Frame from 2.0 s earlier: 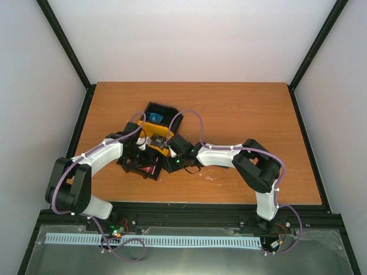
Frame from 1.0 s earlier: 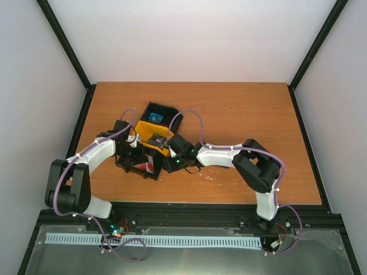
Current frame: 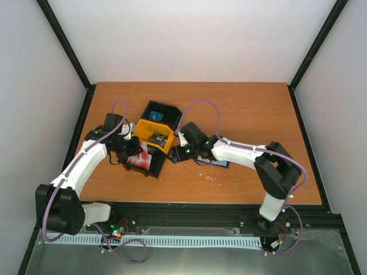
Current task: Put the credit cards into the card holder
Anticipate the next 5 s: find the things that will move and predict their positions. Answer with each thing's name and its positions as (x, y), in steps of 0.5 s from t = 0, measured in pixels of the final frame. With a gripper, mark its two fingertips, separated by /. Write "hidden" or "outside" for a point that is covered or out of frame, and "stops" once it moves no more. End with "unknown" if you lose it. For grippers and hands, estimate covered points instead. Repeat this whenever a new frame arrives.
red and white credit card: (139, 151) (146, 143) (154, 135) (160, 128) (162, 127) (161, 128) (159, 129) (158, 129) (162, 130) (166, 129) (164, 127)
red and white credit card: (139, 151) (146, 143) (154, 135) (160, 128) (162, 127) (161, 128) (159, 129) (159, 128) (162, 130) (166, 128) (165, 127)
robot's left gripper: (141, 150)/(141, 150) (150, 135)/(151, 135) (153, 131)/(153, 131) (153, 132)/(154, 131) (154, 135)/(154, 134) (155, 138)/(154, 136) stops
robot's right gripper: (167, 157)/(179, 154) (160, 137)/(169, 137) (158, 134)/(161, 135) (161, 128)/(162, 128) (164, 127)/(164, 128) (162, 130)/(162, 130) (160, 130)/(160, 130) (158, 128)/(159, 128) (163, 129)/(163, 130) (168, 127)/(168, 127) (165, 127)/(165, 127)

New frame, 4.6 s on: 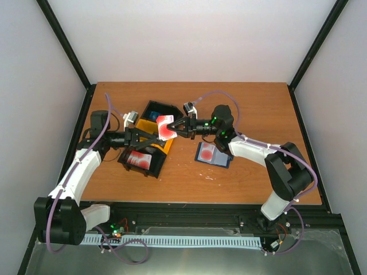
red and white credit card: (166, 128) (164, 127) (161, 128) (161, 128) (160, 128) (157, 131) (153, 130) (149, 129) (144, 127) (128, 121) (126, 123)
red and white credit card: (167, 128) (165, 127) (162, 128) (162, 128) (162, 128) (158, 130) (160, 133) (162, 137) (163, 139) (155, 143) (148, 161)
robot's left gripper: (155, 140)/(155, 138) (155, 139)/(155, 137) (154, 138)/(153, 136) (154, 139)/(153, 138) (155, 140)/(155, 138) (155, 141)/(155, 139) (155, 140)/(155, 140) (154, 140)/(154, 140) (145, 134)/(145, 134) (130, 128)/(130, 128) (128, 129)/(128, 129)
robot's right gripper: (168, 127)/(168, 128) (165, 127)/(165, 127) (163, 128)/(162, 128) (162, 127)/(162, 128) (161, 128)/(161, 128) (159, 130)/(159, 130) (157, 131)/(157, 132) (158, 133)/(158, 133) (160, 136)/(160, 136) (148, 136)/(148, 136) (143, 161)/(145, 160)

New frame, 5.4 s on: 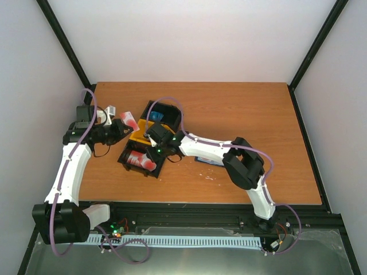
red and white credit card: (129, 123) (149, 125) (165, 129) (167, 131) (169, 133) (189, 140) (207, 147) (212, 150) (210, 151) stops
robot's left gripper: (132, 130)/(132, 130) (153, 137)/(153, 137) (163, 138)/(163, 138) (166, 136)/(166, 136) (166, 133)/(166, 133) (187, 141)/(187, 141) (206, 148)/(206, 148) (211, 151)/(212, 151) (209, 151)/(209, 151) (207, 152)/(208, 152) (210, 154)/(210, 154)
robot's right gripper: (147, 156)/(153, 154) (176, 134)/(186, 134) (168, 120)/(172, 120) (169, 124)/(169, 124) (174, 130)/(179, 131) (205, 151)/(211, 152) (219, 157)/(225, 159) (224, 161)/(230, 162) stops

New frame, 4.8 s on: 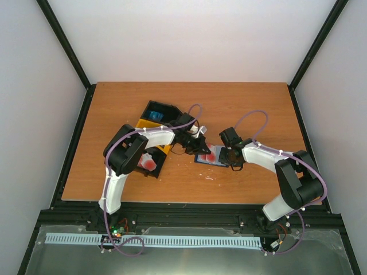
robot's left gripper: (209, 153)/(210, 153) (209, 154)/(209, 154) (208, 153)/(208, 153) (210, 153)/(210, 153) (212, 154)/(212, 154) (212, 155)/(216, 154) (206, 154)/(215, 152) (200, 153)/(209, 152) (205, 154)/(212, 153) (209, 156)/(215, 155) (206, 156)/(214, 154)

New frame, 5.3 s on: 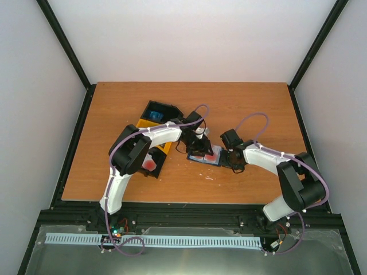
red and white credit card: (212, 154) (214, 155) (216, 155) (216, 155) (216, 155) (217, 155) (218, 156) (220, 156) hidden hidden hidden
blue card holder: (205, 154) (208, 154) (208, 155) (209, 154) (210, 154) (210, 154) (213, 154) (216, 154) (215, 155) (203, 154) (201, 153)
robot's left gripper: (205, 156)/(213, 155) (210, 156)/(217, 156) (206, 146)/(217, 146) (186, 147)/(201, 145) (189, 153)/(202, 151) (194, 154)/(204, 151) (199, 155)/(207, 151) (203, 154)/(210, 150) (207, 153)/(213, 149) (202, 155)/(209, 151) (198, 157)/(204, 154)
robot's right gripper: (225, 163)/(230, 164) (222, 161)/(226, 162) (224, 151)/(232, 152) (220, 151)/(230, 151) (225, 153)/(227, 153) (223, 156)/(223, 156) (223, 156)/(223, 156) (224, 154)/(224, 154) (222, 152)/(222, 152) (210, 153)/(210, 153) (211, 153)/(211, 153)

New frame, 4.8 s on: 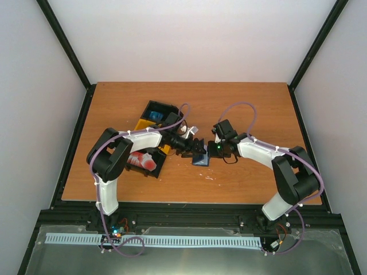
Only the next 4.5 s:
robot's left gripper: (198, 156)/(205, 153) (199, 156)/(203, 155) (199, 159)/(204, 157) (198, 159)/(203, 157) (189, 153)/(197, 151) (190, 158)/(200, 157) (192, 157)/(198, 155) stops

